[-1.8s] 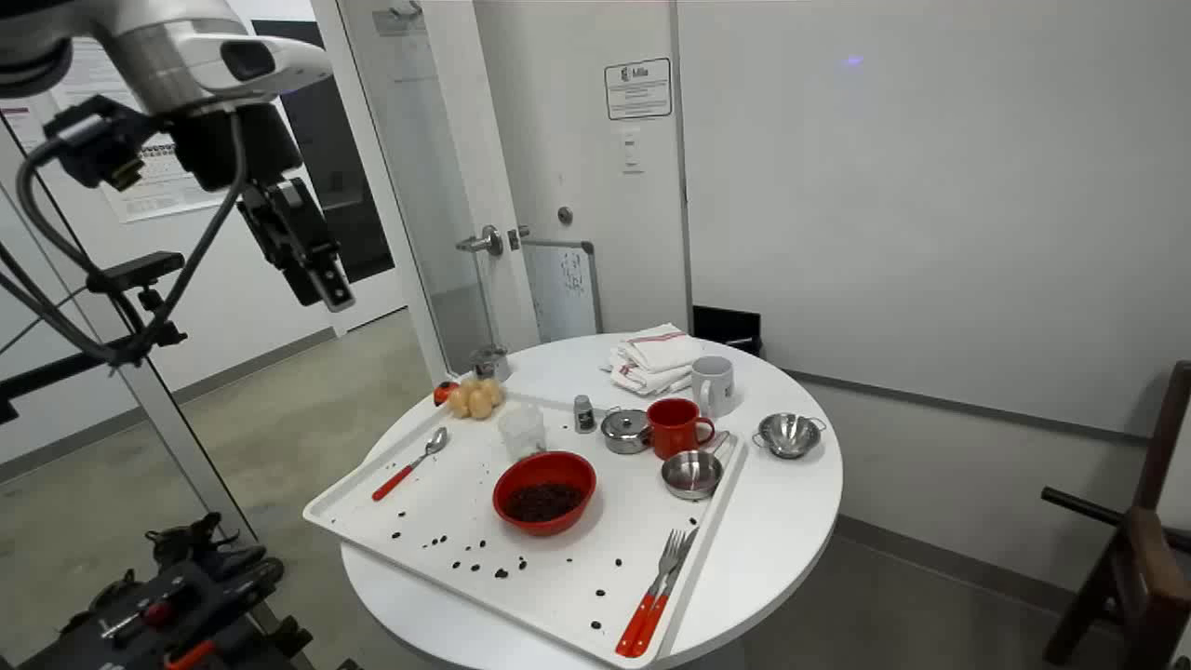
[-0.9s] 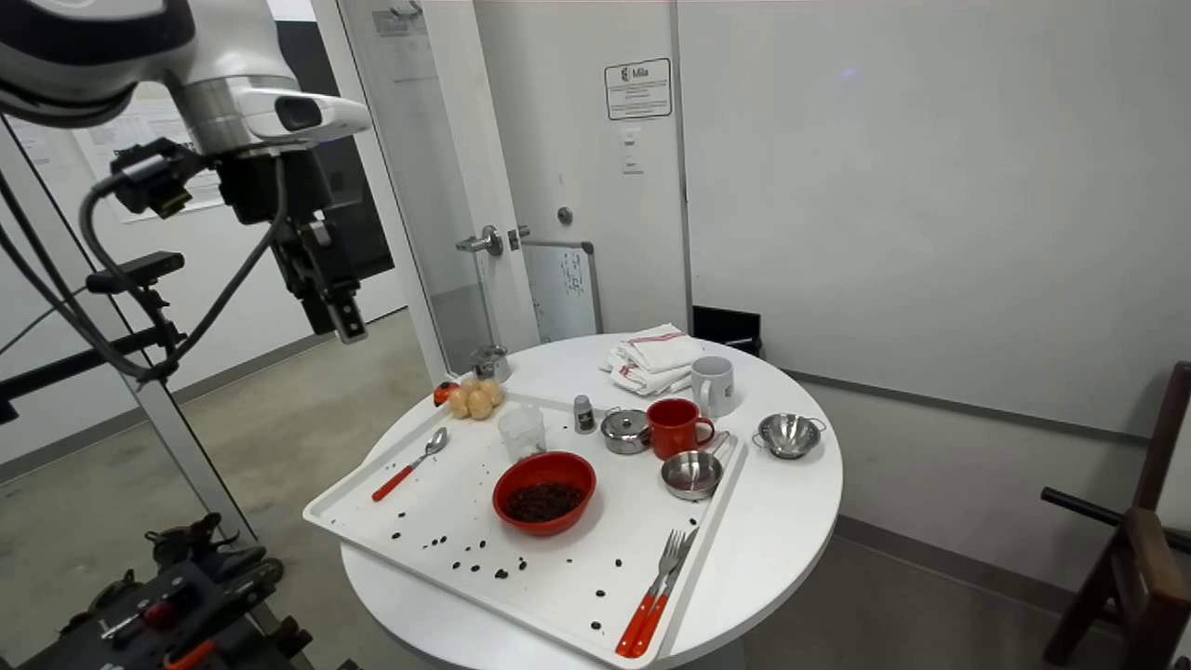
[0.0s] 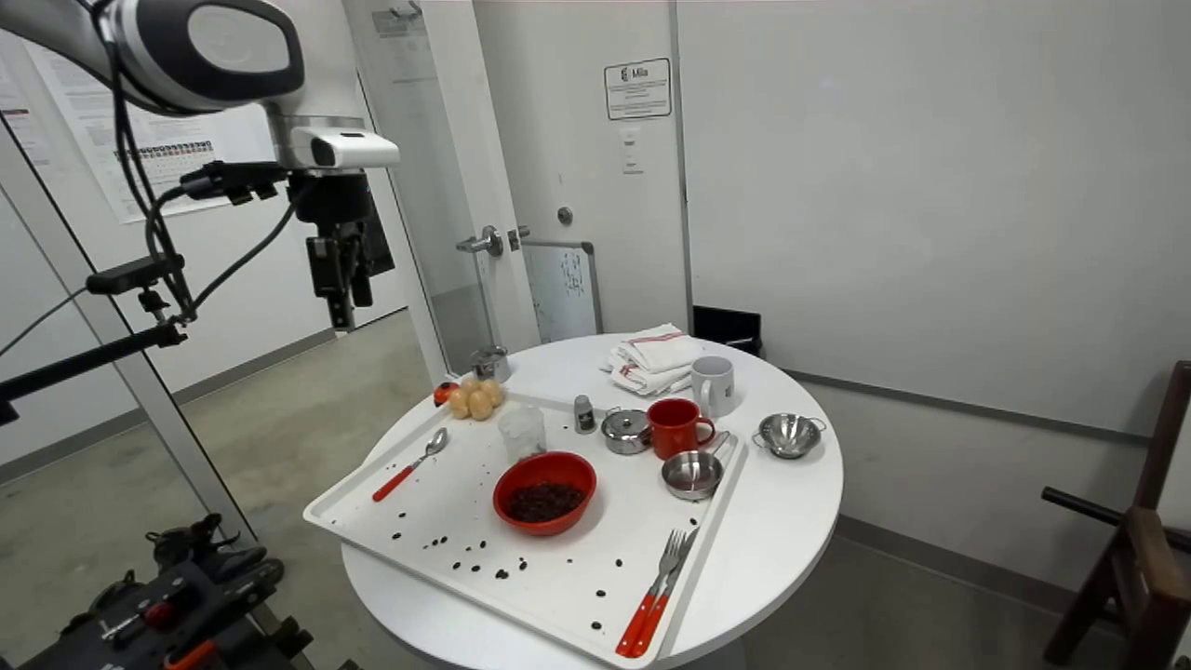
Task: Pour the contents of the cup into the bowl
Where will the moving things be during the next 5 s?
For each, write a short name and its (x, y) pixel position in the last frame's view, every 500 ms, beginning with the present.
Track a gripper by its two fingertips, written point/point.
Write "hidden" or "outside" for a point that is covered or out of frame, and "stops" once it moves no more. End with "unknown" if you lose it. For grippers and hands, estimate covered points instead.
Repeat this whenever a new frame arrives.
gripper: (351, 328)/(369, 306) (390, 308)/(416, 285) (406, 309)/(444, 284) (443, 323)/(486, 295) (466, 333)/(509, 305) (472, 347)/(521, 323) (505, 341)/(552, 323) (519, 346)/(563, 329) (513, 362)/(559, 351) (509, 371)/(555, 366) (498, 372)/(543, 366)

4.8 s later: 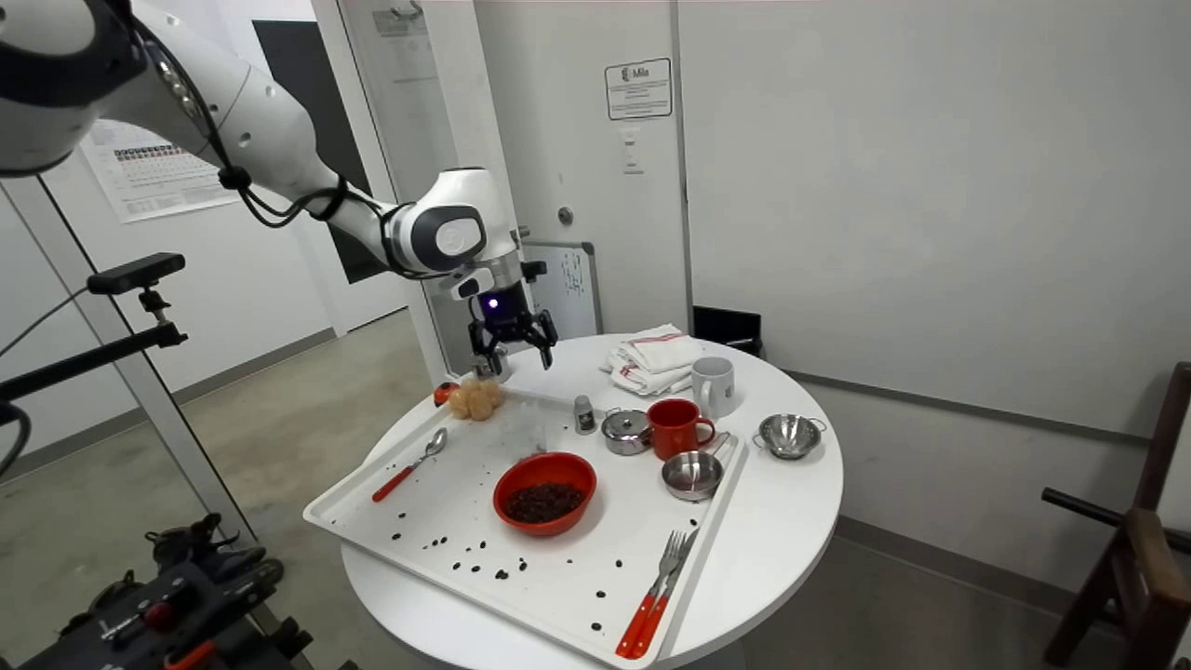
clear plastic cup: (523, 434) (523, 434) (523, 434) (523, 434) (524, 431) (529, 422) (534, 413) (532, 405) (511, 411) (474, 430) (461, 433)
gripper: (501, 373)/(546, 367) (500, 373)/(544, 367) (508, 397)/(551, 390) (507, 404)/(550, 397) (505, 408)/(545, 401) (519, 412)/(534, 409) (525, 405)/(538, 402) (525, 378)/(538, 374) (505, 384)/(521, 381) (460, 401)/(477, 398) (449, 404)/(465, 400)

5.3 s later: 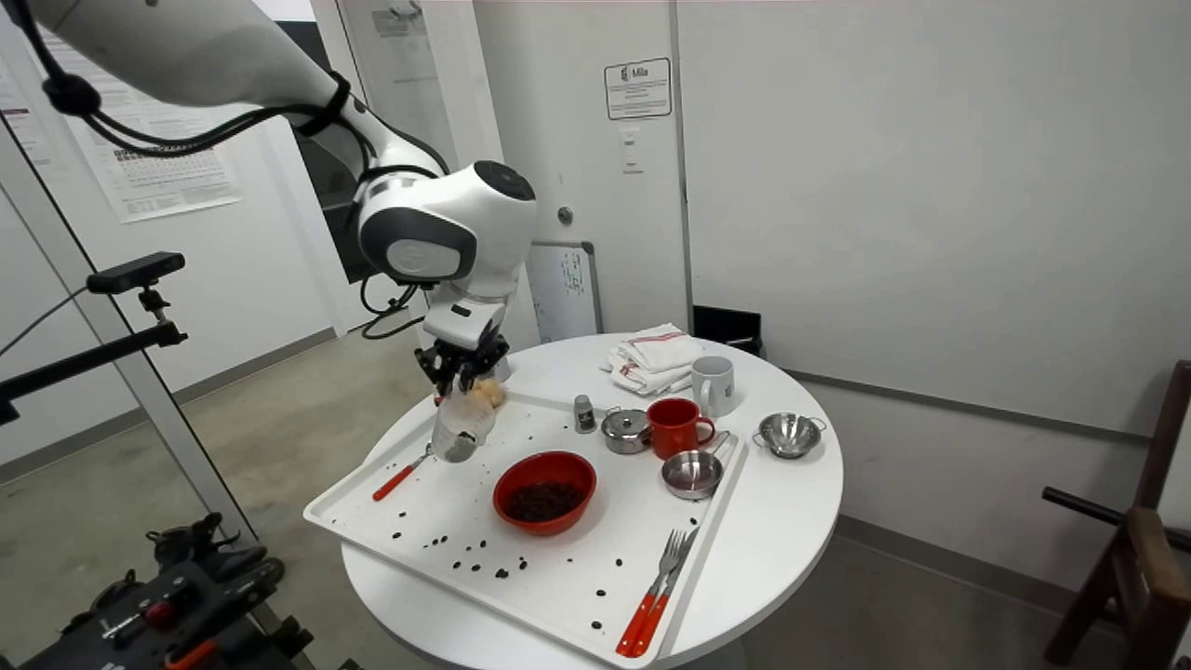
clear plastic cup: (462, 428) (456, 427) (453, 421) (456, 409) (459, 397) (455, 388) (448, 381) (450, 366) (450, 355) stops
gripper: (446, 397)/(462, 393) (444, 395)/(460, 392) (440, 397)/(457, 395) (462, 380)/(478, 380) (469, 367)/(483, 370) (457, 357)/(470, 359) (453, 351)/(465, 352) (462, 340)/(474, 340) (463, 329)/(474, 329) stops

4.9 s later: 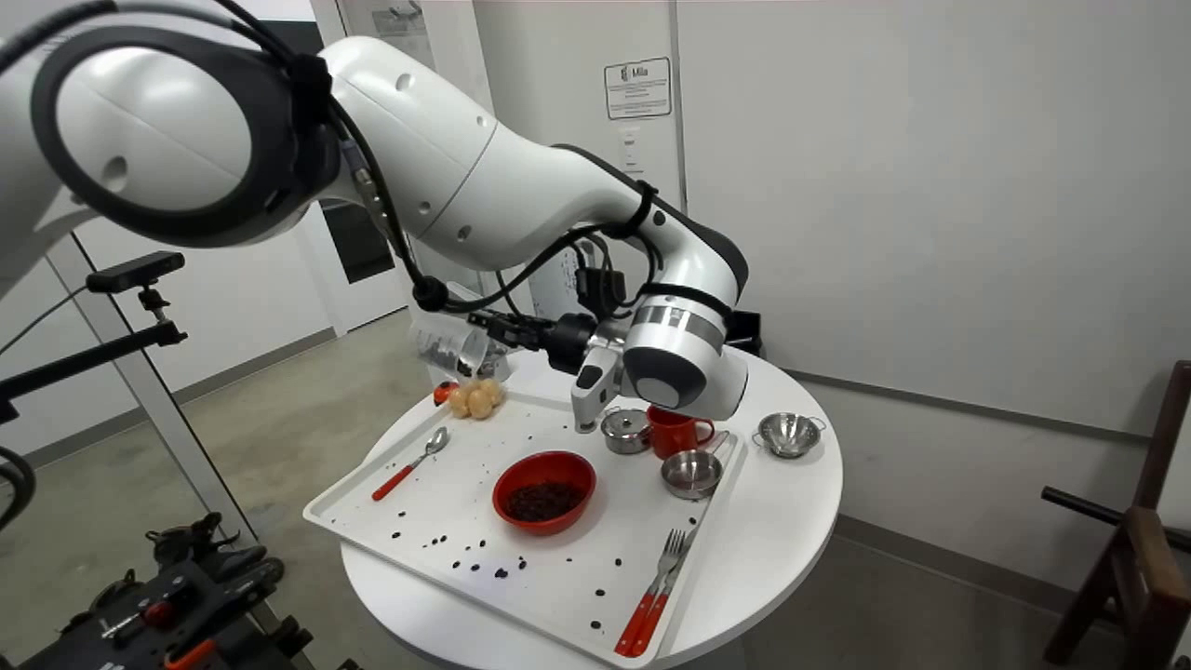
clear plastic cup: (452, 350) (463, 348) (465, 349) (476, 364) (488, 380) (488, 377) (505, 387) (527, 415) (525, 435) (511, 449) (499, 460)
gripper: (465, 322)/(475, 321) (475, 321)/(485, 321) (476, 322)/(486, 321) (491, 343)/(502, 343) (491, 356)/(503, 356) (475, 349)/(487, 347) (487, 365)/(500, 359) (510, 396)/(522, 389) (509, 414)/(521, 407) (494, 425)/(507, 418) (477, 447)/(490, 440)

